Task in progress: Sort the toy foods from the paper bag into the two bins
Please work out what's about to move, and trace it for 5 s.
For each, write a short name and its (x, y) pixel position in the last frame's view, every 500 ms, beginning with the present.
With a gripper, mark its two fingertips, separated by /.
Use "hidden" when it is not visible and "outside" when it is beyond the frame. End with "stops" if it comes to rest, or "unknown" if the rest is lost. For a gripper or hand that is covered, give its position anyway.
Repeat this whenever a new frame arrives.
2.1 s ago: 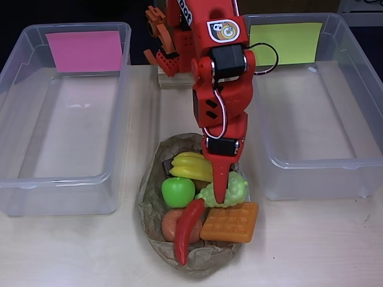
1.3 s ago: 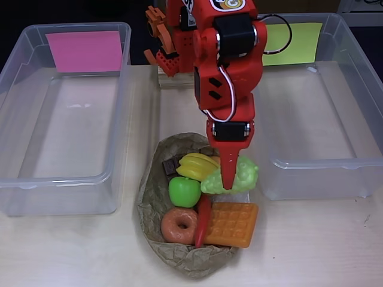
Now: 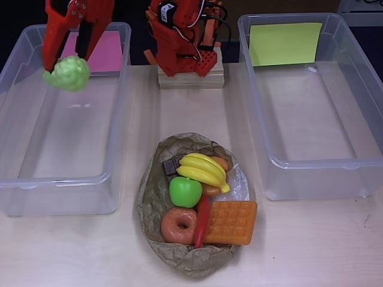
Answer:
light green toy grapes: (68, 74) (69, 100) (71, 117) (74, 118) (78, 119) stops
green toy apple: (186, 192) (186, 192) (186, 192) (186, 192) (186, 192) (186, 192) (186, 192) (188, 192) (190, 191) (192, 189) (183, 168)
gripper: (76, 70)/(58, 71) (76, 96)/(55, 101) (82, 110)/(59, 119) (84, 111)/(51, 123) (85, 104)/(51, 120) (151, 133)/(135, 162) (183, 160)/(181, 196) (185, 174)/(184, 207) (180, 181)/(178, 203) (180, 180)/(179, 196) (179, 170)/(178, 186)

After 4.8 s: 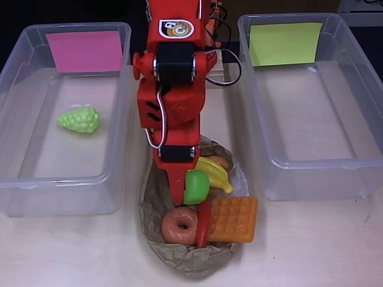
green toy apple: (193, 187) (169, 140) (81, 87) (64, 131) (47, 148) (37, 132) stops
yellow toy banana bunch: (208, 173) (206, 173) (206, 173) (206, 173) (206, 173) (206, 173) (206, 173) (206, 173) (206, 173) (208, 162) (136, 115)
gripper: (179, 178)/(178, 195) (170, 144)/(168, 160) (82, 84)/(65, 89) (73, 115)/(54, 122) (76, 122)/(51, 133) (115, 108)/(102, 124) (181, 135)/(175, 163) (202, 146)/(194, 178) (204, 157)/(197, 181) (203, 151)/(200, 170) (152, 107)/(136, 118)

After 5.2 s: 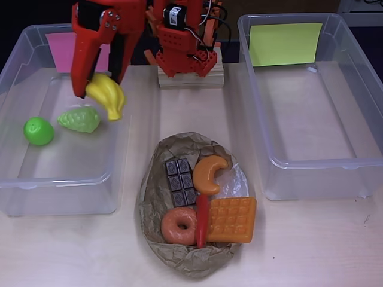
yellow toy banana bunch: (106, 95) (72, 127) (80, 148) (69, 139) (28, 163) stops
gripper: (115, 93)/(94, 99) (80, 119)/(59, 125) (89, 137)/(68, 147) (87, 125)/(57, 138) (84, 114)/(49, 127) (116, 111)/(93, 119) (217, 192)/(206, 209) (248, 211)/(246, 213) (249, 218)/(248, 218) (240, 214)/(238, 214) (252, 212)/(227, 208)

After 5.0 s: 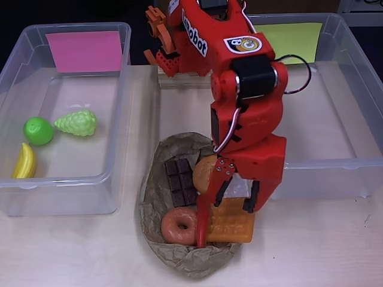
orange toy waffle: (230, 220) (230, 220) (229, 221) (224, 206) (219, 191) (221, 151) (247, 78) (289, 58) (291, 79) (282, 111) (282, 112)
glazed toy donut: (181, 226) (181, 226) (180, 225) (177, 225) (175, 224) stops
gripper: (252, 212)/(227, 208) (273, 219)/(235, 213) (264, 220)/(234, 214) (252, 215)/(246, 213) (245, 201)/(239, 200) (243, 153)/(236, 152) (272, 70)/(265, 70) (323, 42)/(316, 42) (308, 83)/(303, 81) (299, 114)/(295, 112) (305, 109)/(290, 101)

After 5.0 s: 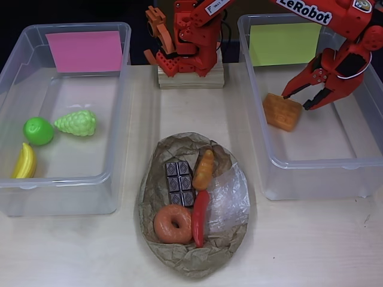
gripper: (305, 109)/(290, 101) (314, 89)/(300, 82) (312, 73)/(305, 71) (264, 98)/(245, 98) (227, 118)/(218, 127) (219, 145)/(215, 155) (213, 158)/(222, 173) (196, 156)/(213, 174) (196, 159)/(213, 176) (201, 172)/(207, 179) (207, 165)/(209, 168)

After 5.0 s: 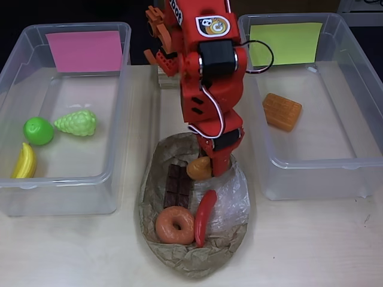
golden toy croissant: (207, 166) (251, 115) (297, 89) (322, 96) (330, 105) (332, 113) (328, 111) (328, 117) (330, 127) stops
gripper: (207, 165)/(209, 168) (253, 120)/(254, 123) (340, 70)/(339, 72) (335, 92)/(334, 95) (334, 114)/(333, 117) (340, 114)/(336, 121) (336, 109)/(332, 115) (344, 97)/(340, 108) (351, 88)/(346, 98) (343, 83)/(346, 96) (259, 115)/(260, 124)

